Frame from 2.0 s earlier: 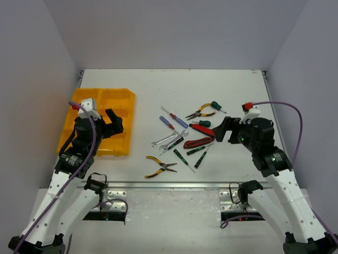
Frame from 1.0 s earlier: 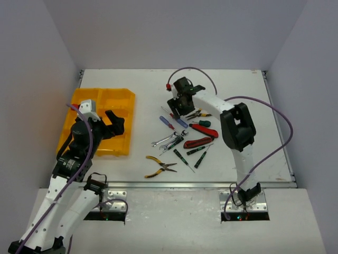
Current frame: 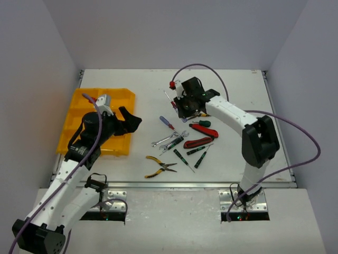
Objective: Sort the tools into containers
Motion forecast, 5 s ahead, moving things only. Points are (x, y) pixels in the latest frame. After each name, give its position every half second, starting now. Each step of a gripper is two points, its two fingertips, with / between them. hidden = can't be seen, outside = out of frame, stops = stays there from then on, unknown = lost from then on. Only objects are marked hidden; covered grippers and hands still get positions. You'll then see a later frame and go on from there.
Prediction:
long blue-handled screwdriver: (176, 107) (167, 108) (159, 109) (141, 99) (92, 76) (80, 86) (84, 98) (83, 100) stops
short blue-handled screwdriver: (168, 124) (168, 124) (168, 124) (168, 124) (168, 124) (168, 124) (169, 124) (169, 125) (169, 125) (163, 118) (161, 126)
robot's left gripper: (125, 121)/(141, 120) (154, 115)/(160, 115) (156, 110)/(158, 110) (148, 98)/(150, 98) (85, 74)/(86, 71) (73, 88)/(75, 86) (80, 99)/(90, 90) (82, 89)/(94, 76) (108, 112)/(120, 104) (151, 116)/(159, 114) (159, 112)/(160, 112)
robot's right gripper: (180, 116)/(182, 115) (163, 125)/(164, 125) (159, 123)/(160, 123) (164, 126)/(170, 120) (185, 130)/(195, 124) (187, 139)/(197, 133) (175, 113)/(188, 109) (163, 126)/(173, 119) (169, 124)/(169, 124) (160, 119)/(161, 118) (156, 123)/(156, 122)

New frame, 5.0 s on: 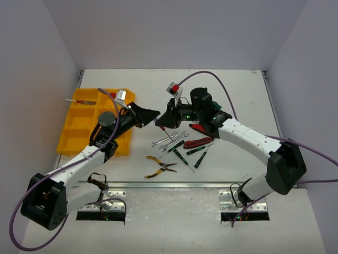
short blue-handled screwdriver: (161, 126) (123, 93) (83, 85) (80, 93) (83, 97) (83, 97) hidden hidden (83, 97) stops
stubby green screwdriver: hidden hidden hidden hidden hidden (203, 123) (203, 124) (203, 125) (201, 125) (178, 119) (171, 124)
robot's left gripper: (159, 112)/(160, 112) (94, 79)/(96, 77) (72, 85)/(73, 83) (70, 90)/(75, 84) (69, 94)/(81, 80) (79, 105)/(90, 90) (100, 104)/(113, 94) (105, 109)/(119, 102) (111, 114)/(124, 107) (147, 117)/(155, 115) (166, 116)/(168, 116)
robot's right gripper: (156, 123)/(156, 122) (174, 130)/(186, 123) (180, 142)/(192, 134) (181, 140)/(196, 133) (187, 131)/(205, 128) (200, 110)/(216, 109) (201, 121)/(209, 119) (201, 124)/(207, 123) (202, 128)/(207, 127) (174, 125)/(177, 122) (170, 131)/(171, 129)

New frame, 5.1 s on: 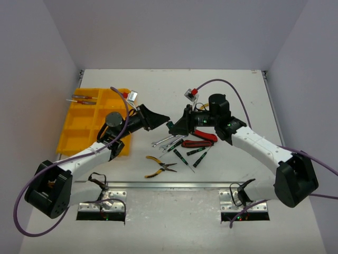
stubby green screwdriver: (170, 125) (162, 116) (132, 94) (112, 101) (111, 104) hidden hidden (111, 104) stops
stubby green screwdriver with orange cap: hidden hidden hidden hidden (220, 106) (225, 107) (221, 110) (199, 111) (185, 109) (185, 106) (185, 106)
robot's left gripper: (168, 117)/(169, 117) (170, 112)/(170, 112) (110, 82)/(111, 82) (103, 99)/(115, 88) (117, 96)/(132, 88) (120, 107)/(136, 103) (127, 108)/(142, 105) (170, 116)/(180, 124) (181, 115)/(186, 120) (187, 115)/(191, 121) (184, 113)/(188, 118)
robot's right gripper: (169, 131)/(171, 129) (168, 131)/(174, 124) (187, 120)/(203, 117) (195, 114)/(211, 114) (209, 103)/(224, 101) (217, 105)/(224, 103) (217, 106)/(222, 106) (190, 98)/(192, 98) (181, 101)/(182, 101) stops

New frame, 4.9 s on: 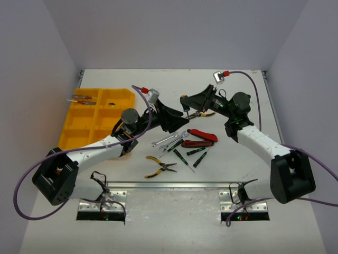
stubby green screwdriver with orange cap: (185, 106) (183, 105) (176, 102) (147, 92) (124, 100) (117, 103) hidden (118, 104) stops
robot's left gripper: (184, 113)/(188, 119) (191, 117)/(191, 117) (186, 113)/(186, 113) (134, 90)/(134, 90) (122, 102)/(122, 102) (115, 102)/(123, 87) (114, 97)/(128, 89) (103, 120)/(121, 115) (108, 124)/(126, 121) stops
robot's right gripper: (181, 101)/(181, 101) (178, 101)/(179, 101) (179, 100)/(181, 101) (200, 93)/(206, 100) (199, 102)/(206, 107) (200, 103)/(208, 107) (191, 126)/(207, 123) (196, 140)/(213, 144) (200, 157)/(210, 160) (202, 157)/(207, 159) (205, 158)/(208, 159)

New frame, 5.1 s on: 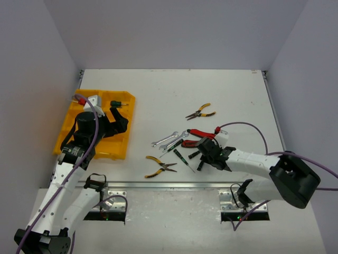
black-green precision screwdriver: (204, 159) (195, 149) (185, 138) (175, 129) (164, 124) (149, 106) (97, 108) hidden hidden hidden hidden
robot's left gripper: (108, 123)/(126, 121) (111, 124)/(129, 122) (132, 125)/(145, 124) (166, 132)/(170, 141) (173, 134)/(173, 135) (162, 112)/(163, 112) (81, 117)/(82, 116) (77, 127)/(83, 119) (82, 111)/(96, 96) (98, 124)/(115, 116) (113, 122)/(127, 117)
robot's right gripper: (204, 157)/(206, 158) (207, 159)/(207, 159) (198, 148)/(198, 148) (171, 125)/(171, 125) (164, 126)/(164, 126) (177, 112)/(192, 112) (196, 126)/(211, 128) (194, 129)/(209, 129) (180, 141)/(194, 136) (179, 161)/(184, 157) (180, 154)/(180, 154)

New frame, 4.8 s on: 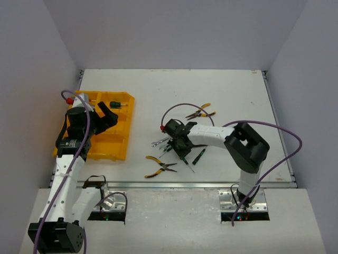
black-green precision screwdriver: (183, 159) (173, 150) (161, 146) (160, 142) (120, 109) hidden (77, 118) (74, 128) hidden hidden hidden
black-green precision screwdriver: (200, 155) (200, 155) (200, 155) (200, 155) (200, 155) (200, 155) (200, 155) (200, 155) (200, 155) (201, 156) (194, 145)
red-and-black utility knife: (195, 143) (195, 143) (195, 143) (195, 143) (195, 143) (195, 143) (195, 143) (195, 143) (195, 143) (195, 143) (189, 139)
robot's left gripper: (100, 123)/(117, 117) (139, 127)/(148, 125) (158, 124)/(160, 127) (160, 125)/(160, 125) (133, 94)/(134, 93) (64, 103)/(66, 101) (63, 110)/(65, 108) (66, 112)/(80, 99) (85, 109)/(101, 97) (98, 114)/(114, 104) (134, 119)/(148, 115)
robot's right gripper: (182, 157)/(182, 157) (167, 143)/(167, 143) (156, 141)/(156, 141) (158, 137)/(158, 137) (164, 131)/(177, 125) (186, 132)/(202, 127) (187, 134)/(203, 129) (190, 136)/(207, 136) (198, 142)/(212, 146) (201, 156)/(202, 156) (198, 150)/(198, 150)

